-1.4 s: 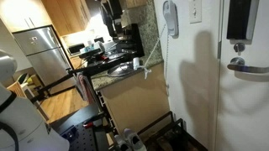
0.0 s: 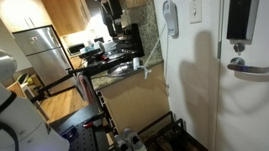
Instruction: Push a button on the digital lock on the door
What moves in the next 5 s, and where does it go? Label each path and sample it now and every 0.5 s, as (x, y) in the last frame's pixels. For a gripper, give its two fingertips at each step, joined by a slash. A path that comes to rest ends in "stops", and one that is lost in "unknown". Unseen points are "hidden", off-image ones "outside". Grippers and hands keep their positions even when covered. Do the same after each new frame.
gripper: (121, 34)/(113, 36) (122, 33)/(114, 36) (147, 13)/(136, 20) (166, 5)/(152, 15) (168, 8)/(154, 17) (185, 11)/(168, 19) (198, 27)/(181, 29) (201, 27)/(188, 28) (196, 26)/(193, 26) stops

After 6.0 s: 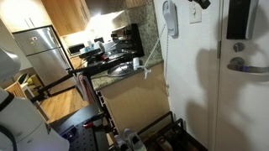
gripper: (207, 7)/(207, 7) (208, 6)/(208, 6) (208, 6)/(208, 6) (207, 8)/(207, 8) (210, 24)/(210, 24) (211, 23)/(211, 23) (214, 26)/(214, 26) (233, 14)/(233, 14) outside outside (235, 3)/(235, 3)

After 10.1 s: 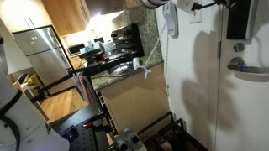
gripper: (235, 8)/(235, 8) (235, 12)/(235, 12) (236, 12)/(235, 12) (239, 8)/(239, 8) (239, 3)/(239, 3) (237, 2)/(237, 2) stops

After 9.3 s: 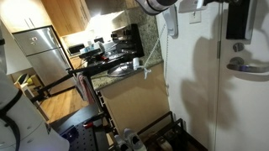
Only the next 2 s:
gripper: (240, 3)/(240, 3) (243, 2)/(243, 2) (236, 13)/(236, 13) (225, 28)/(225, 28) (219, 25)/(219, 25)

